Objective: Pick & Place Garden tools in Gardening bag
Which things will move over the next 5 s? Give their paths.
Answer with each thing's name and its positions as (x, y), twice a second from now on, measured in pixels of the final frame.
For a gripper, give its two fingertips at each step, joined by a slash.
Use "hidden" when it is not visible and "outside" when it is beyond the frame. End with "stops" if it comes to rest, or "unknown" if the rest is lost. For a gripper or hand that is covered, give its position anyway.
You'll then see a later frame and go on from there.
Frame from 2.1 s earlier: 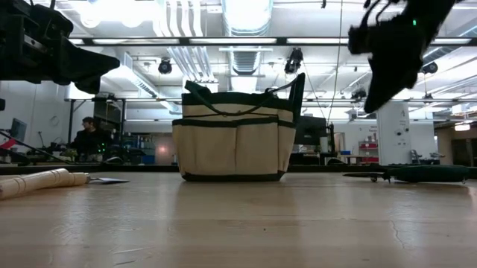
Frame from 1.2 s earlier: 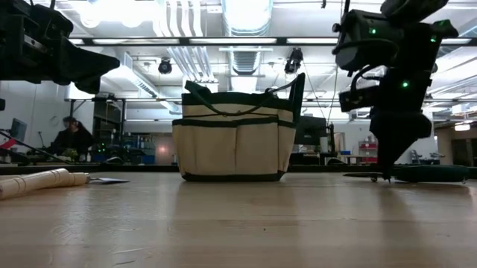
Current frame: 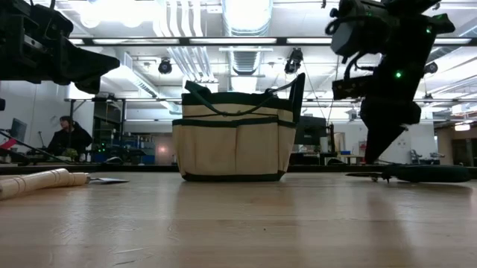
dark green pruning shears: (419, 174) (414, 175) (359, 157) (316, 137) (288, 125) (257, 113) (222, 98) (220, 95) (204, 96) (216, 95) (209, 94)
robot's left gripper: (116, 71)/(114, 70) (116, 71)/(114, 70) (116, 71)/(114, 70) (116, 71)/(114, 70) (116, 71)/(114, 70) (117, 58)/(115, 56) (117, 43)/(115, 39) (133, 26)/(118, 6) outside (209, 1)/outside outside
robot's right gripper: (368, 162)/(368, 162) (351, 128)/(351, 128) (306, 53)/(306, 53) (256, 12)/(256, 12) outside outside outside outside outside stops

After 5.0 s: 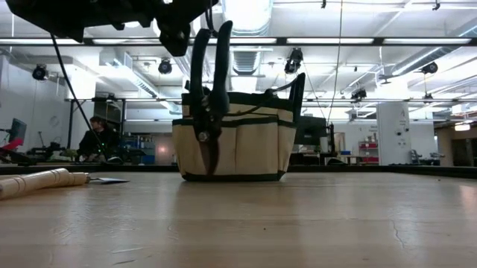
dark green pruning shears: (209, 94) (209, 97) (197, 93) (170, 82) (161, 68) (167, 67) (182, 78) (189, 77) (188, 83) (192, 77) (188, 78)

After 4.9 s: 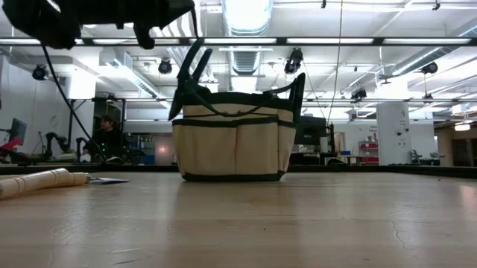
dark green pruning shears: (188, 79) (186, 73) (170, 88) (188, 87) (197, 85) (205, 83) (208, 80) (185, 94) (180, 112) (182, 122) (180, 124)
robot's left gripper: outside outside (171, 8)/(171, 8) (188, 8)/(188, 7) (206, 1)/(206, 1) outside (196, 13)/(197, 12) (162, 11)/(162, 10) (165, 29)/(165, 28) (179, 48)/(179, 47) (177, 60)/(179, 52)

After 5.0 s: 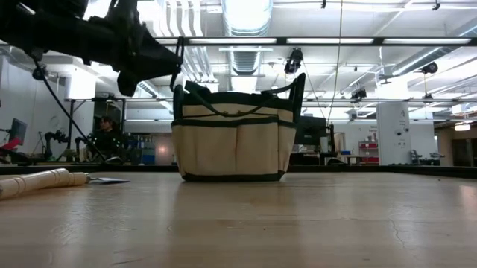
small trowel with wooden handle: (69, 179) (69, 179) (69, 179) (67, 179) (75, 174) (82, 155) hidden hidden hidden hidden hidden
robot's left gripper: (178, 62)/(180, 54) (144, 99)/(146, 88) (105, 145)/(108, 138) (88, 172)/(91, 168) (87, 183)/(88, 183) (115, 130)/(114, 127) outside outside outside outside outside

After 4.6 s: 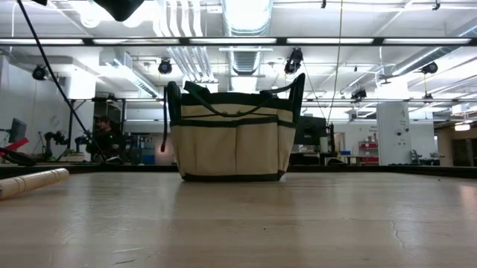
small trowel with wooden handle: hidden hidden hidden (93, 13) (197, 48) (212, 63) (215, 58) (215, 80) (213, 101) (209, 114) (208, 117)
robot's right gripper: outside outside outside outside (205, 6)/(205, 6) (217, 30)/(217, 30) (222, 23)/(222, 23) (220, 33)/(220, 33) (215, 64)/(215, 64) (209, 80)/(209, 79) (208, 81)/(209, 80)

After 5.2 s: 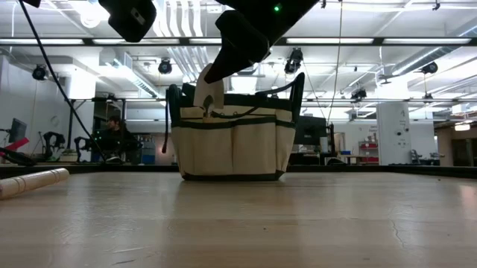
garden tool with grooved wooden handle: (27, 183) (27, 183) (27, 183) (27, 183) (28, 182) (33, 180) (39, 178) (41, 178) (41, 178) (36, 178) (16, 177)
robot's left gripper: outside outside (61, 82)/(16, 61) (9, 144)/outside (4, 163)/outside (3, 189)/outside outside outside outside outside outside
robot's right gripper: (207, 81)/(210, 79) (197, 42)/(203, 44) (199, 11)/(204, 17) (200, 6)/(205, 13) (201, 9)/(205, 15) (201, 8)/(205, 14) (202, 10)/(205, 15) (203, 11)/(205, 15) stops

